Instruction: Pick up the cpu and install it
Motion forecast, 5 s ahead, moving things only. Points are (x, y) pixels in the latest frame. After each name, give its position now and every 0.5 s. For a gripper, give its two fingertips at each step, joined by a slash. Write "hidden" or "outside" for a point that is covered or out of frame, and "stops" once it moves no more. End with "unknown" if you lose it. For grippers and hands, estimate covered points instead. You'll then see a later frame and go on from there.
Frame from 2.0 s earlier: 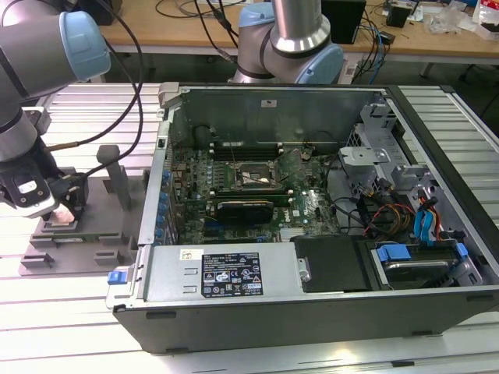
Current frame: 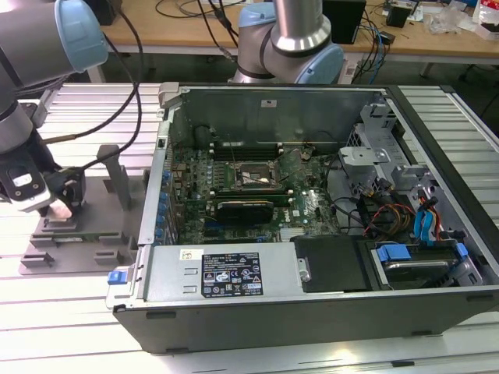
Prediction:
square silver CPU chip: (59, 210) (53, 202) (48, 196) (48, 196) (48, 196) (44, 191) (41, 187) (39, 183) (36, 181) (34, 176) (30, 171)
gripper: (80, 212)/(53, 213) (74, 203)/(47, 204) (71, 199)/(43, 200) (71, 198)/(43, 200) (71, 198)/(43, 199) (69, 195)/(41, 196) (67, 192)/(38, 193) (64, 187)/(35, 189) (62, 184)/(32, 185) (60, 180)/(30, 182) (57, 176)/(26, 177)

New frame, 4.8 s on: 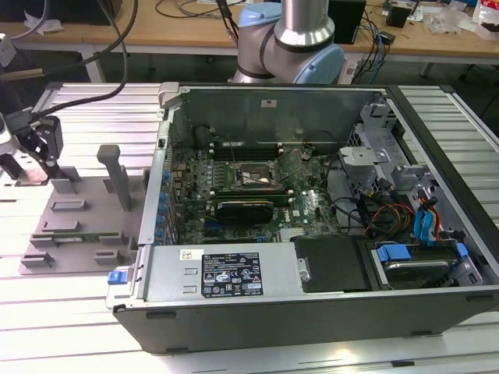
square silver CPU chip: (32, 174) (27, 166) (22, 158) (17, 148) (12, 138) (6, 129) (2, 119) (0, 109) (0, 102) stops
gripper: (58, 177)/(27, 179) (54, 172)/(23, 173) (48, 161)/(16, 162) (43, 153)/(10, 154) (37, 143)/(3, 145) (33, 136)/outside (26, 124)/outside (19, 111)/outside (17, 108)/outside (21, 108)/outside (29, 108)/outside

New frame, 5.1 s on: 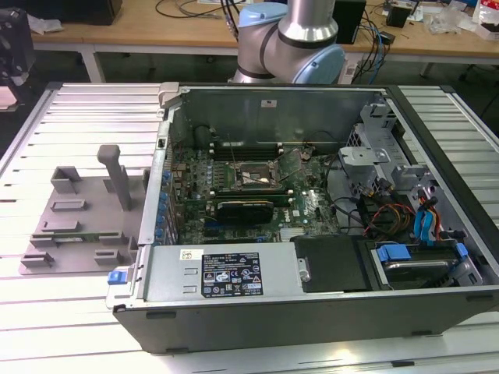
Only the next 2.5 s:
square silver CPU chip: (2, 99) (11, 99) (20, 99) (30, 99) (45, 99) (61, 99)
gripper: (31, 108)/outside (40, 108)/(2, 109) (52, 108)/(14, 109) (63, 108)/(26, 109) (79, 107)/(42, 109) (91, 107)/(55, 108)

